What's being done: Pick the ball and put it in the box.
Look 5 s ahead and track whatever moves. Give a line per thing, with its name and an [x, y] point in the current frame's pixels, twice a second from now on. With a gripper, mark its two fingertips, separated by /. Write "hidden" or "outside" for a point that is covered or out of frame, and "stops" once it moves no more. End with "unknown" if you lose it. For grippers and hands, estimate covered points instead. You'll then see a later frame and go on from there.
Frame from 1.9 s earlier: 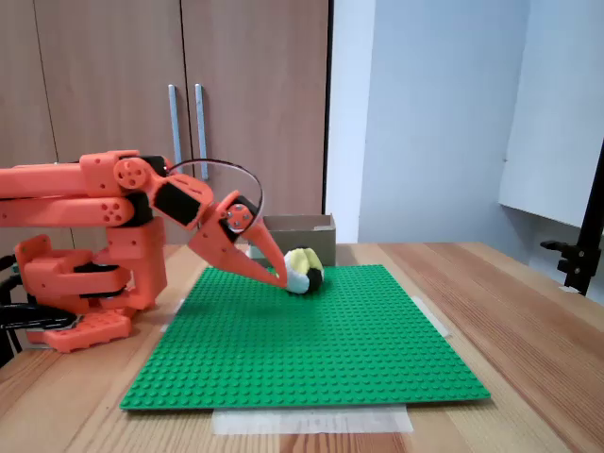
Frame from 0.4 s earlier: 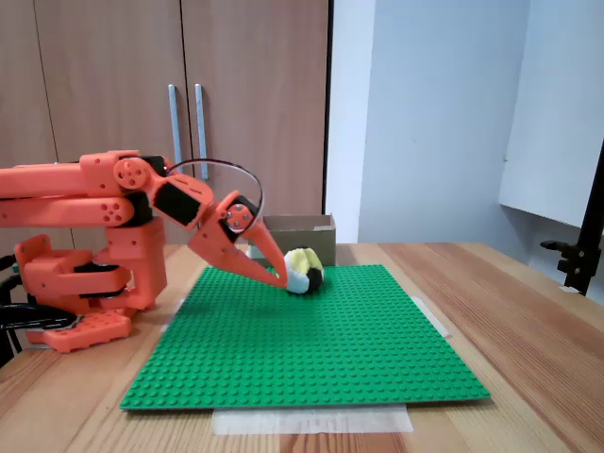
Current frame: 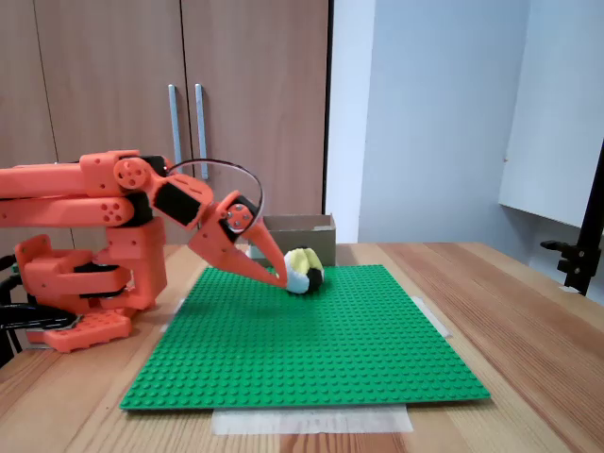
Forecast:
gripper: [277, 309]/[277, 309] [277, 309]/[277, 309] [277, 309]/[277, 309] [277, 309]/[277, 309] [277, 309]/[277, 309] [277, 308]/[277, 308] [283, 288]/[283, 288] [288, 260]/[288, 260] [288, 245]/[288, 245] [291, 242]/[291, 242] [286, 248]/[297, 247]

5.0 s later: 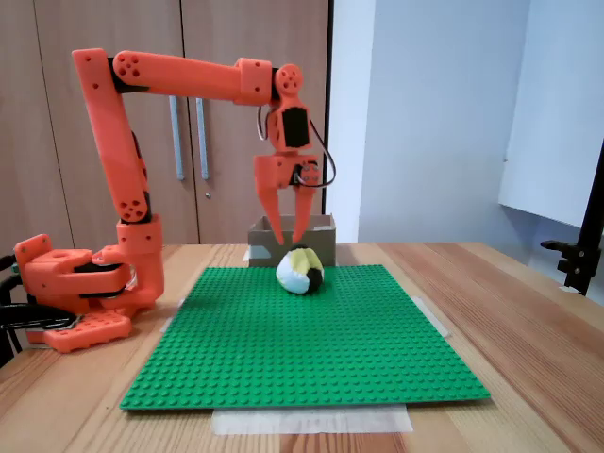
yellow, blue and black soft ball: [300, 271] [300, 271] [300, 271] [300, 271] [300, 271] [301, 268] [304, 259] [309, 242] [317, 213] [304, 178] [287, 181]
gripper: [286, 248]/[297, 247] [280, 254]/[320, 251] [281, 265]/[320, 260] [283, 276]/[320, 270] [285, 279]/[319, 273] [290, 278]/[304, 275] [295, 269]/[301, 267] [309, 247]/[315, 245] [318, 217]/[323, 215] [304, 181]/[308, 178] [285, 182]/[289, 180]

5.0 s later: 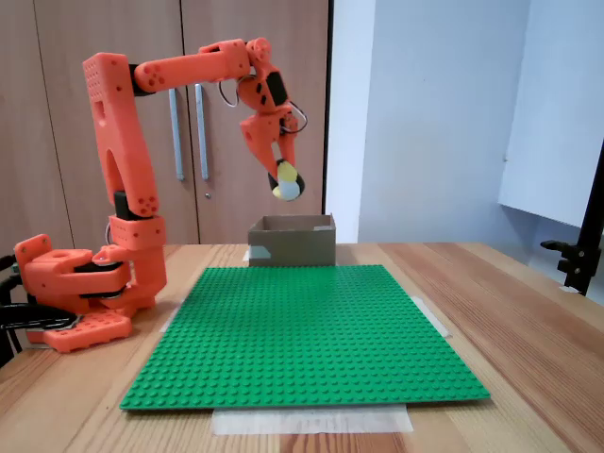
yellow, blue and black soft ball: [287, 181] [292, 195] [297, 208] [297, 218] [296, 222] [294, 233] [293, 240] stops
gripper: [285, 182]/[289, 180] [290, 196]/[293, 194] [296, 209]/[299, 207] [294, 220]/[298, 218] [292, 223]/[295, 221] [292, 223]/[303, 217] [293, 209]/[304, 202] [288, 195]/[297, 188] [299, 185]/[307, 177] [320, 197]/[326, 192] [315, 211]/[319, 207]

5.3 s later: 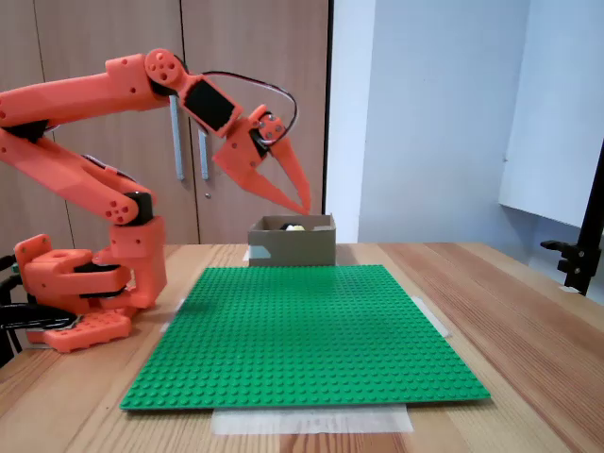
gripper: [313, 213]/[313, 213] [312, 225]/[312, 225] [303, 243]/[303, 243] [293, 267]/[293, 267] [283, 290]/[283, 290] [272, 306]/[272, 306] [268, 312]/[268, 312] stops

